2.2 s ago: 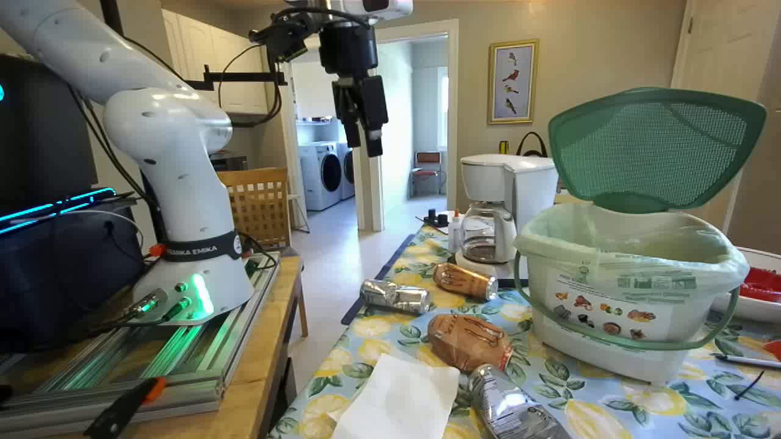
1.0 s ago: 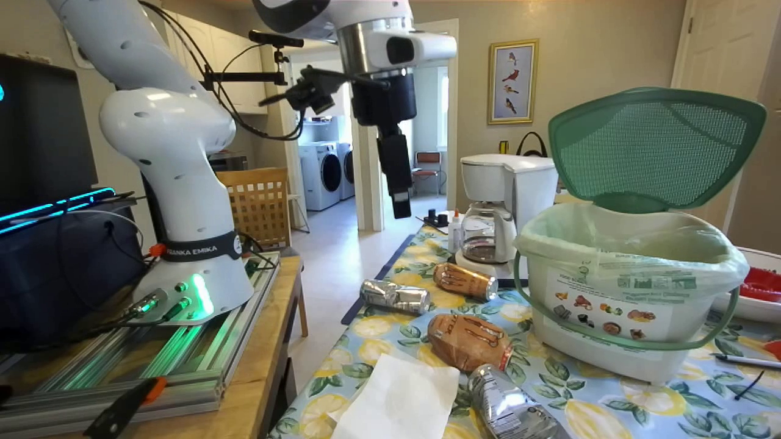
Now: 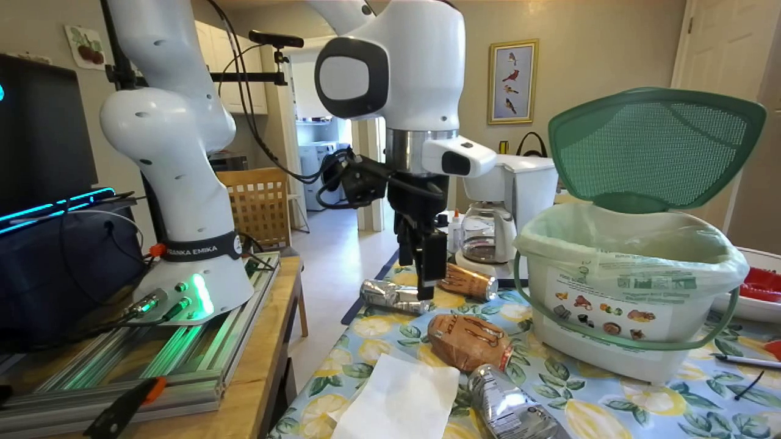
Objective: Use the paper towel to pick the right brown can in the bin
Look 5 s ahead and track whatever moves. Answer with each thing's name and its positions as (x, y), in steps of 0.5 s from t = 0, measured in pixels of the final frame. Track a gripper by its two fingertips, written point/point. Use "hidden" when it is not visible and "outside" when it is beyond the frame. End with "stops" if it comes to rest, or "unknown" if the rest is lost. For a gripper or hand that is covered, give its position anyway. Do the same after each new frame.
white paper towel: (398, 406) (398, 406) (398, 406) (398, 406) (398, 406) (398, 406) (401, 403) (405, 394) (400, 381) (404, 359) (436, 324)
gripper: (423, 298)/(406, 267) (418, 312)/(401, 279) (433, 343)/(419, 306) (443, 373)/(431, 334) (447, 399)/(437, 357) (456, 410)/(446, 377) (454, 399)/(451, 389) (454, 388)/(454, 387) (444, 368)/(444, 368) (451, 341)/(451, 340) (478, 303)/(477, 302)

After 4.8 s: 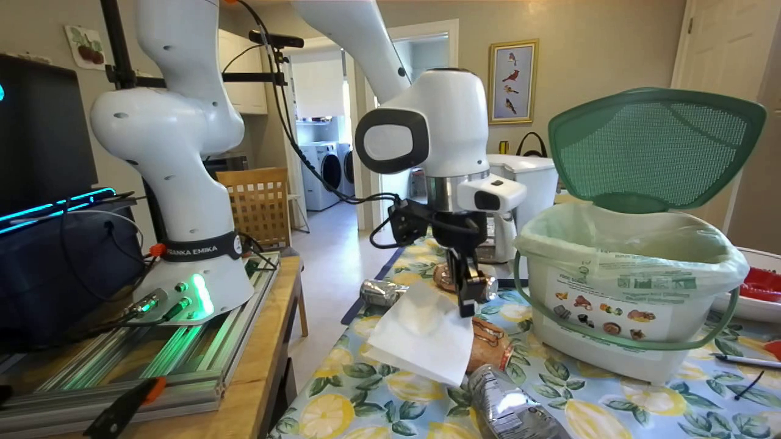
white paper towel: (422, 334) (456, 311) (469, 307) (469, 311) (470, 315) (471, 321) (470, 330) stops
gripper: (465, 316)/(465, 315) (497, 290)/(496, 290) (505, 289)/(504, 288) (497, 299)/(497, 299) (499, 299)/(499, 298) (502, 301)/(501, 301) (510, 308)/(498, 294) (509, 306)/(493, 279) (494, 300)/(490, 273) (468, 306)/(474, 282) (467, 312)/(474, 288)

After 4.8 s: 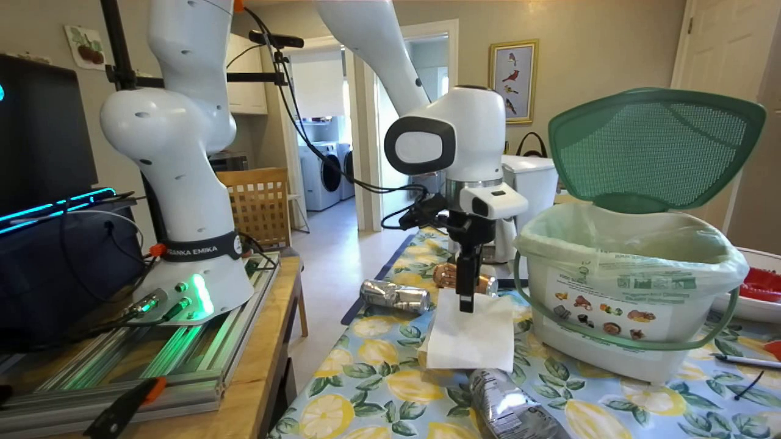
white paper towel: (471, 330) (471, 332) (470, 334) (472, 336) (470, 340) (470, 341) (469, 327) (459, 301) (450, 275) (452, 241) (467, 209)
gripper: (467, 309)/(473, 285) (467, 320)/(473, 295) (466, 334)/(472, 308) (468, 342)/(472, 316) (467, 348)/(469, 324) (467, 349)/(468, 338) (470, 336)/(470, 335) (457, 309)/(457, 308) (449, 278)/(449, 278) (450, 241)/(450, 241) (465, 207)/(465, 207)

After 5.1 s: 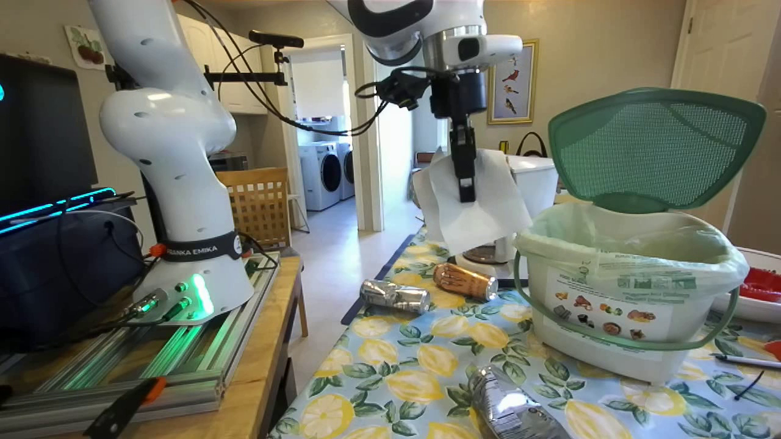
white paper towel: (471, 200) (494, 185) (528, 168) (538, 169) (558, 161) (588, 163) (604, 172) (611, 177) (618, 181) (622, 185) (625, 187)
gripper: (469, 201)/(469, 201) (490, 187)/(490, 187) (524, 171)/(523, 171) (536, 175)/(535, 175) (551, 165)/(551, 165) (583, 166)/(582, 166) (599, 176)/(598, 175) (611, 183)/(611, 183) (619, 185)/(619, 184) stops

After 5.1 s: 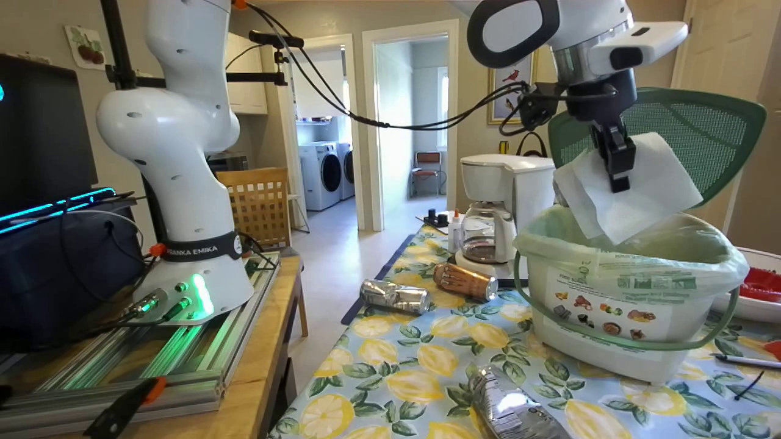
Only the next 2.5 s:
white paper towel: (626, 187) (619, 230) (619, 252) (619, 266) stops
gripper: (620, 189)/(619, 187) (635, 193)/(624, 178) (635, 195)/(621, 171) (605, 189)/(600, 167) (551, 176)/(546, 165) (510, 170)/(504, 161)

